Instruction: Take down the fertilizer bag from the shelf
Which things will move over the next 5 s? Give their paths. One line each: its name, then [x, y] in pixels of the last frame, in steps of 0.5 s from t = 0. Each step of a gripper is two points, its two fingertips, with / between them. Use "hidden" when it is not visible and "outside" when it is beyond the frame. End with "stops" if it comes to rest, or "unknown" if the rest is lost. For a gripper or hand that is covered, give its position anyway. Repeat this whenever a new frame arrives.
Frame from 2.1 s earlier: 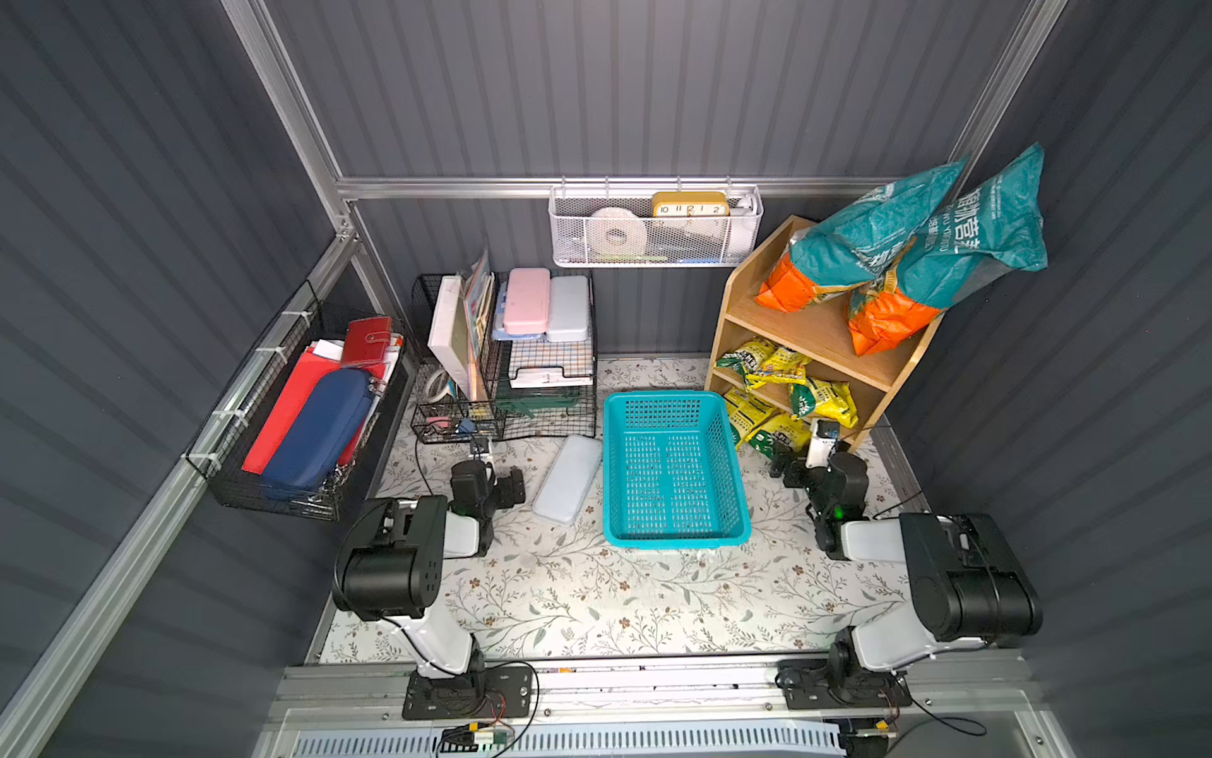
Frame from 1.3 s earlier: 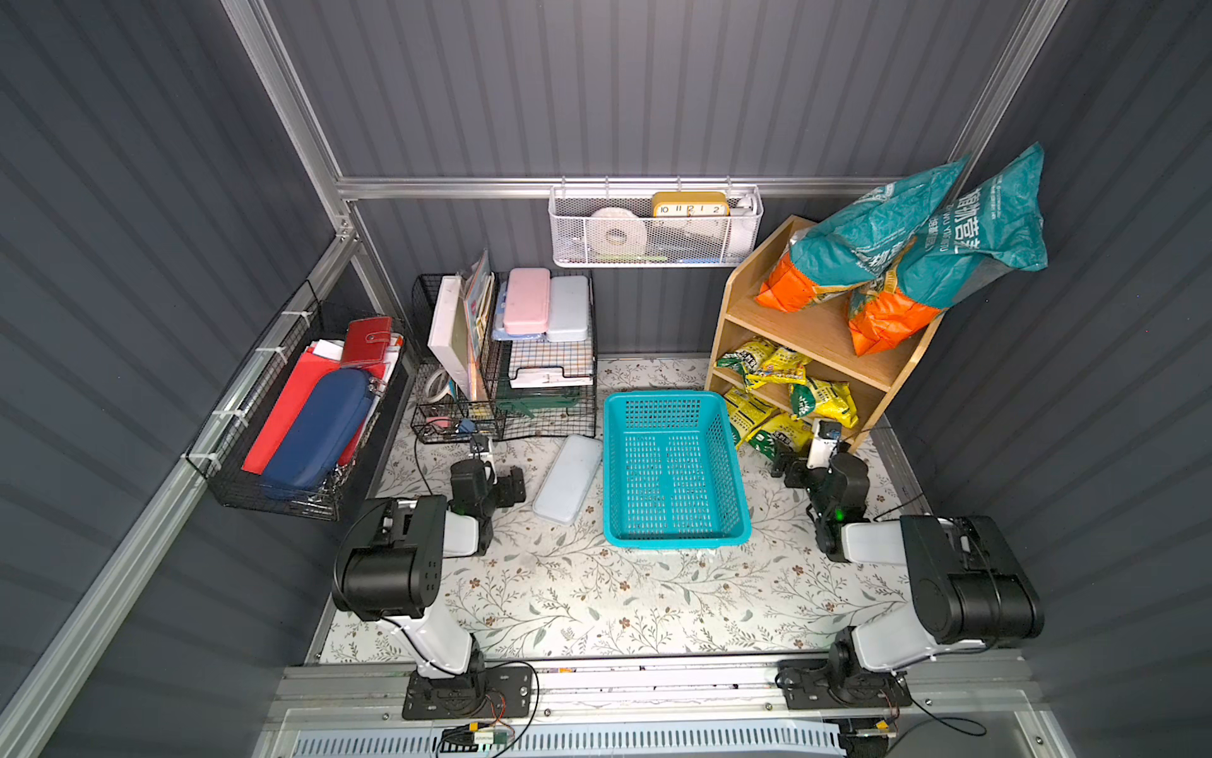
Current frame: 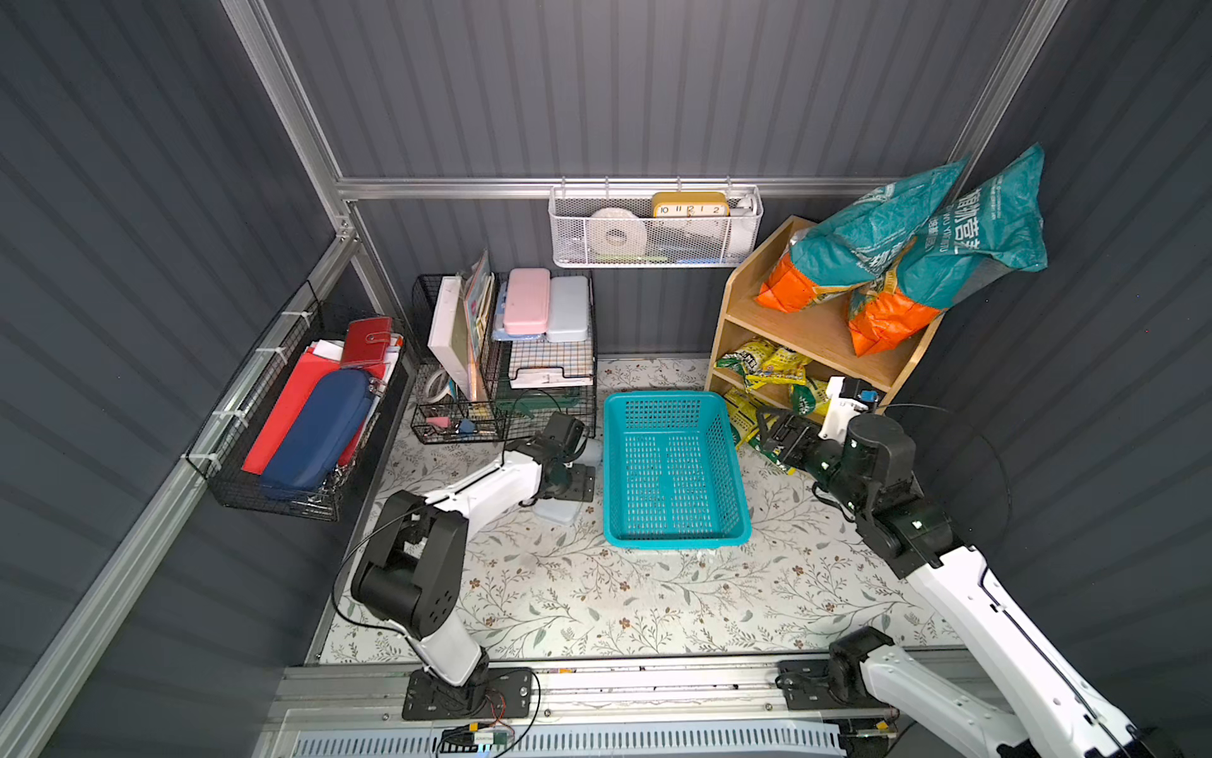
pale grey flat case: [568, 478] [568, 481] [519, 487] [454, 527] stops
turquoise plastic basket: [674, 468] [674, 468] [674, 468] [674, 468] [674, 468] [680, 468] [703, 481] [604, 506] [604, 506] [604, 506] [610, 498]
robot's left gripper: [549, 486]/[588, 489] [549, 481]/[591, 487] [499, 498]/[542, 488] [434, 528]/[479, 508] [447, 488]/[493, 461] [459, 500]/[504, 473] [466, 501]/[509, 474] [467, 493]/[510, 465] [478, 488]/[519, 460] [486, 496]/[524, 466] [488, 496]/[525, 466]
robot's right gripper: [759, 410]/[794, 425] [756, 413]/[792, 429] [745, 418]/[780, 432] [684, 438]/[723, 436] [594, 487]/[624, 473] [606, 485]/[617, 481] [662, 516]/[669, 511] [605, 575]/[609, 564] [654, 484]/[693, 464] [697, 515]/[733, 515] [694, 496]/[703, 496]

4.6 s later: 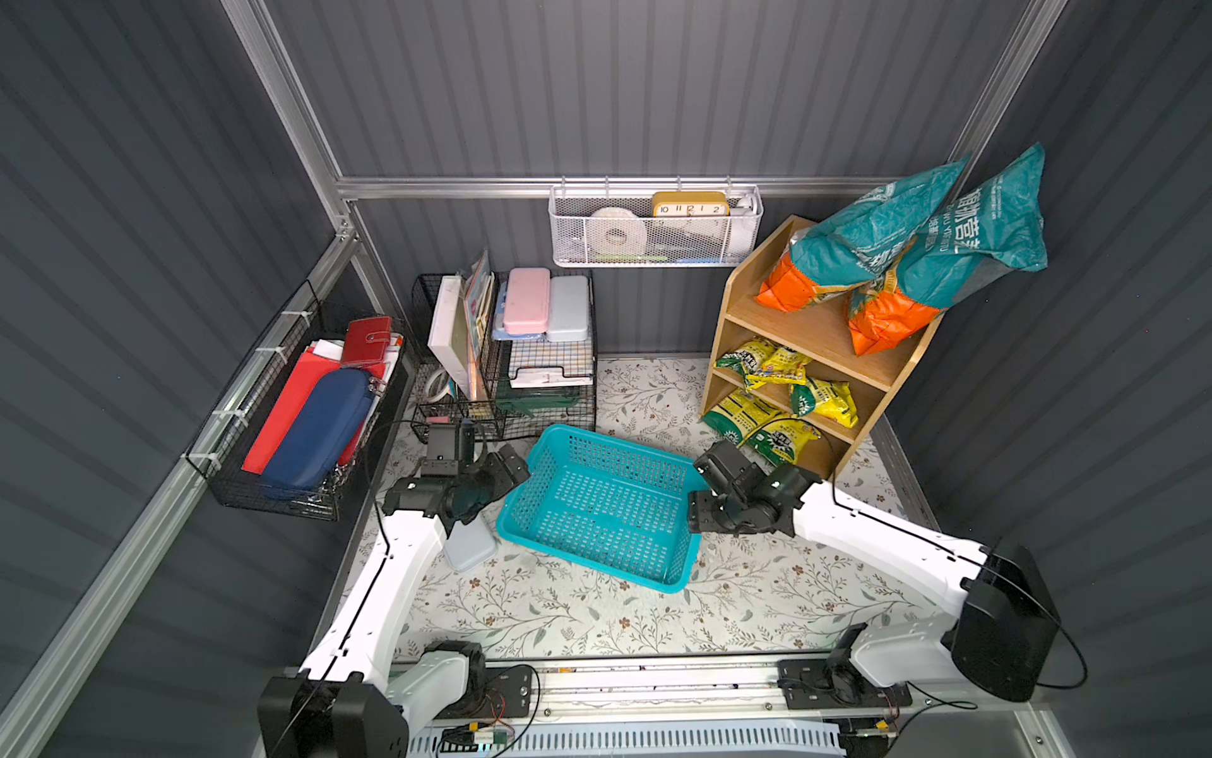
turquoise plastic basket: [604, 506] [611, 496] [618, 485] stops
large teal and orange bag: [852, 243] [852, 243] [852, 243] [852, 243] [852, 240] [852, 236] [821, 267] [778, 310] [678, 379] [604, 425] [590, 458]
robot's left gripper: [487, 496]/[525, 466] [488, 496]/[525, 466] [491, 496]/[528, 467] [549, 484]/[588, 465] [563, 483]/[603, 467] [561, 482]/[601, 466] [561, 480]/[601, 465] [559, 479]/[599, 464] [520, 460]/[559, 437] [513, 490]/[554, 466] [510, 474]/[550, 448]
robot's right gripper: [689, 516]/[723, 517] [698, 486]/[706, 486] [689, 459]/[709, 454] [777, 315]/[831, 309] [794, 250]/[857, 231] [848, 225]/[851, 224] [847, 216]/[847, 216] [808, 246]/[808, 246] [678, 344]/[679, 344] [604, 390]/[604, 390] [597, 486]/[598, 484]

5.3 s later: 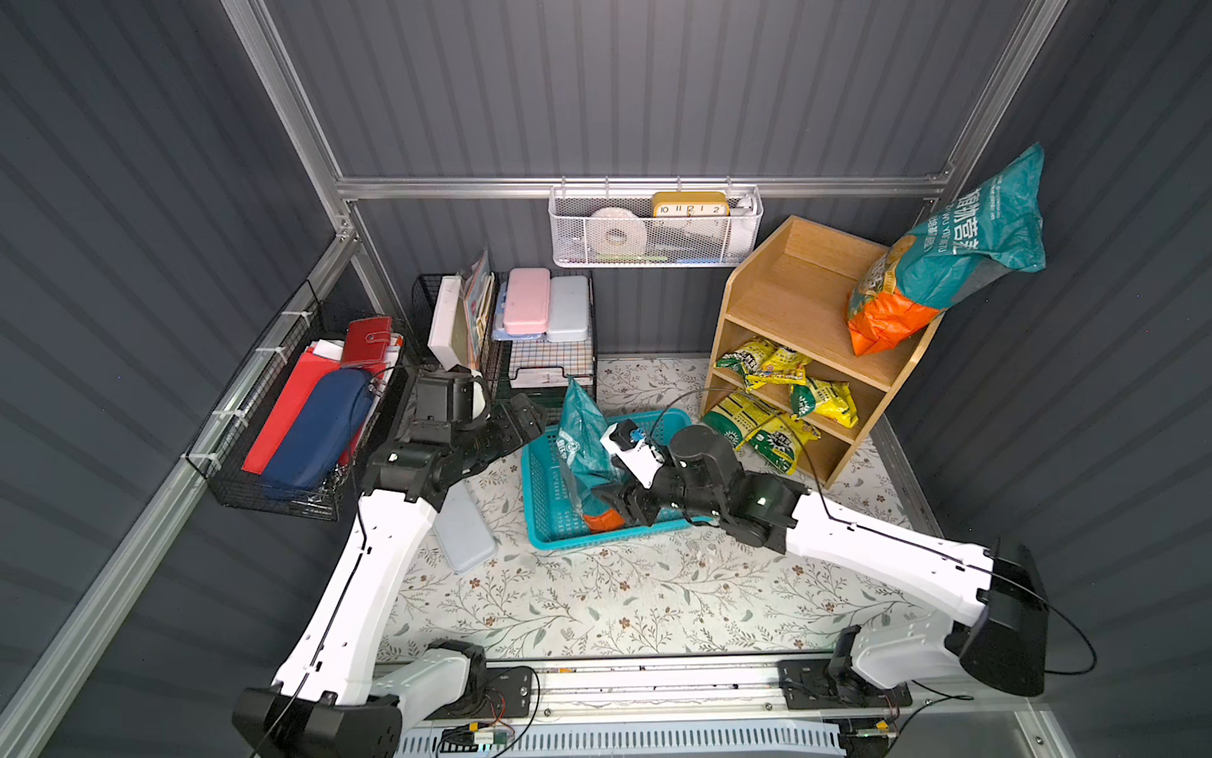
large teal and orange bag: [591, 460] [597, 460] [602, 460] [595, 461] [554, 467] [564, 458] [565, 457] [578, 459] [601, 460] [627, 463] [641, 463]
robot's left gripper: [504, 441]/[545, 415] [553, 445]/[598, 428] [579, 449]/[612, 443] [571, 442]/[572, 442] [525, 454]/[526, 454] [537, 440]/[538, 441] [528, 451]/[546, 453] [495, 434]/[548, 434] [483, 393]/[541, 390] [517, 419]/[568, 416] [505, 490]/[554, 484]
robot's right gripper: [594, 490]/[612, 462] [649, 424]/[684, 407] [659, 432]/[697, 420] [668, 463]/[705, 453] [678, 484]/[714, 473] [693, 469]/[728, 458] [688, 469]/[720, 458] [677, 442]/[714, 430] [691, 394]/[734, 383] [682, 430]/[719, 425] [676, 446]/[692, 444]

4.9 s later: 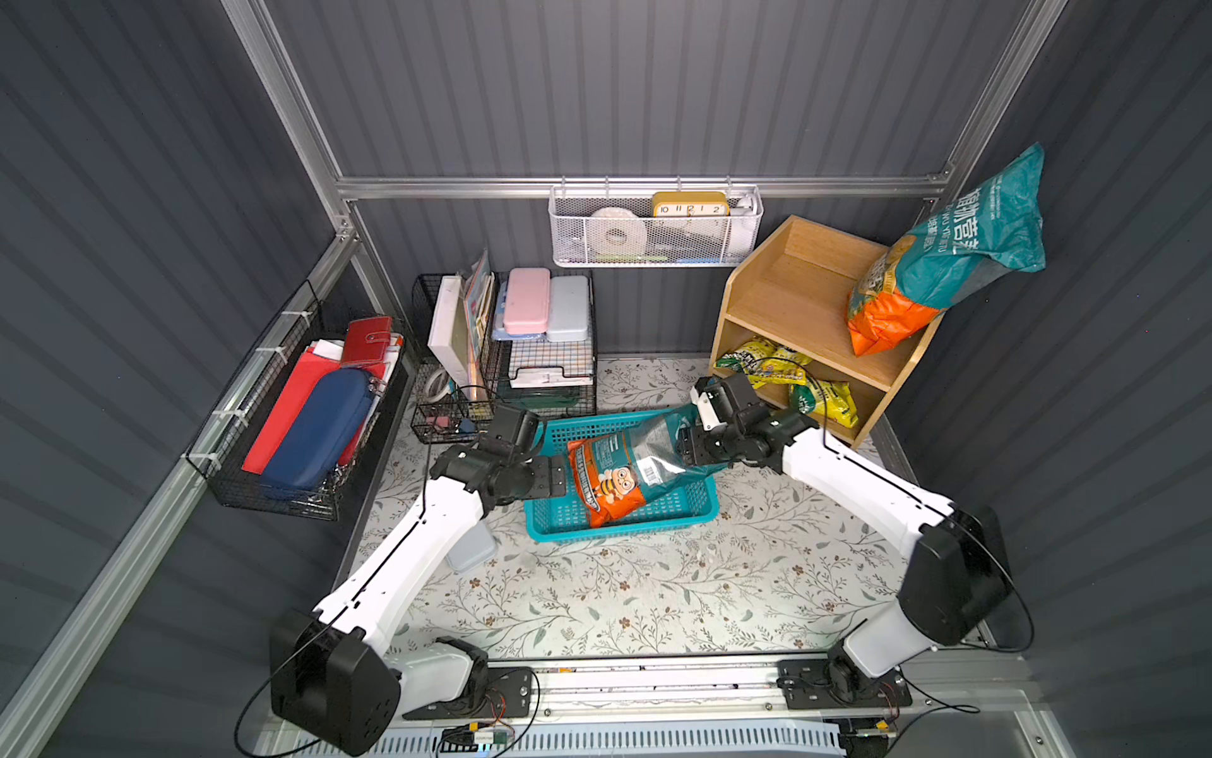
large teal and orange bag: [638, 464] [649, 460] [674, 451] [672, 445] [658, 444] stops
large teal and orange bag: [949, 256] [949, 256] [949, 256] [949, 256] [949, 256] [949, 256] [948, 256] [944, 255] [937, 258] [926, 299] [729, 299]
robot's left gripper: [510, 484]/[559, 478] [508, 510]/[555, 503] [508, 507]/[555, 498] [503, 511]/[550, 501] [477, 536]/[526, 520] [505, 450]/[555, 440] [553, 472]/[598, 464] [557, 475]/[601, 467] [558, 476]/[603, 467] [560, 478]/[605, 469] [545, 472]/[592, 461]
robot's right gripper: [677, 449]/[705, 445] [680, 441]/[680, 441] [711, 413]/[711, 413] [689, 416]/[689, 416] [656, 405]/[682, 398] [808, 276]/[870, 278] [973, 268]/[1054, 296] [954, 239]/[1002, 264] [964, 253]/[964, 253] [948, 236]/[948, 236] [746, 257]/[746, 257]

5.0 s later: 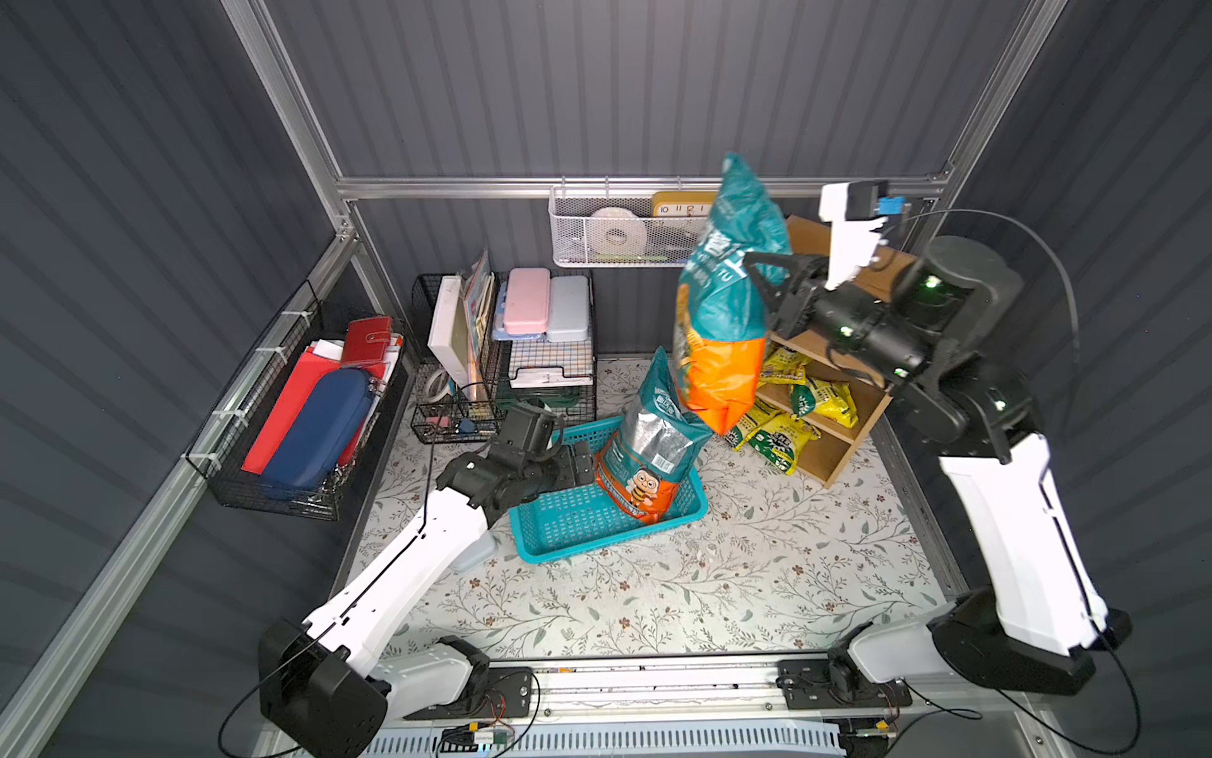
large teal and orange bag: [729, 299] [601, 388] [575, 444] [584, 455] stops
small yellow and green fertilizer bag: [826, 400] [826, 400] [826, 400] [826, 400] [826, 400] [826, 400] [826, 400] hidden [814, 396] [793, 430] [737, 414]
robot's left gripper: [545, 472]/[592, 461] [485, 472]/[538, 457] [480, 487]/[532, 470] [487, 488]/[538, 471] [504, 488]/[554, 472] [512, 487]/[561, 472] [516, 501]/[564, 486] stops
robot's right gripper: [746, 257]/[746, 257] [604, 362]/[605, 362] [577, 433]/[578, 433] [613, 454]/[614, 454] [635, 387]/[669, 380] [770, 385]/[805, 393] [793, 421]/[826, 434] [801, 377]/[827, 393] [809, 383]/[809, 383] [816, 423]/[816, 423] [769, 395]/[769, 395]

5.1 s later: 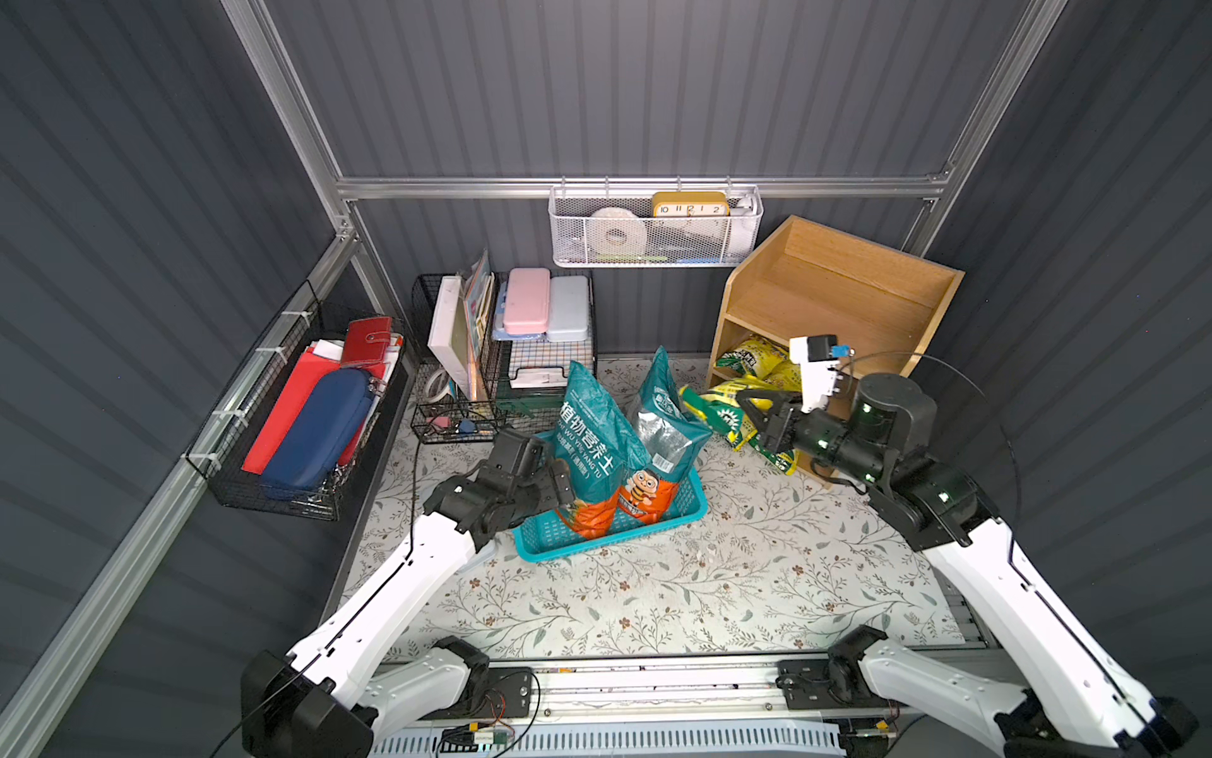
small yellow and green fertilizer bag: [725, 411] [659, 474] [638, 495] [633, 508] stops
robot's right gripper: [738, 395]/[738, 395] [668, 466]/[668, 466] [641, 480]/[641, 480] [617, 500]/[617, 500] [611, 516]/[611, 516] [621, 516]/[639, 507] [699, 417]/[722, 417] [766, 412]/[794, 404] [766, 396]/[787, 390] [782, 396]/[783, 396] [771, 415]/[797, 407]

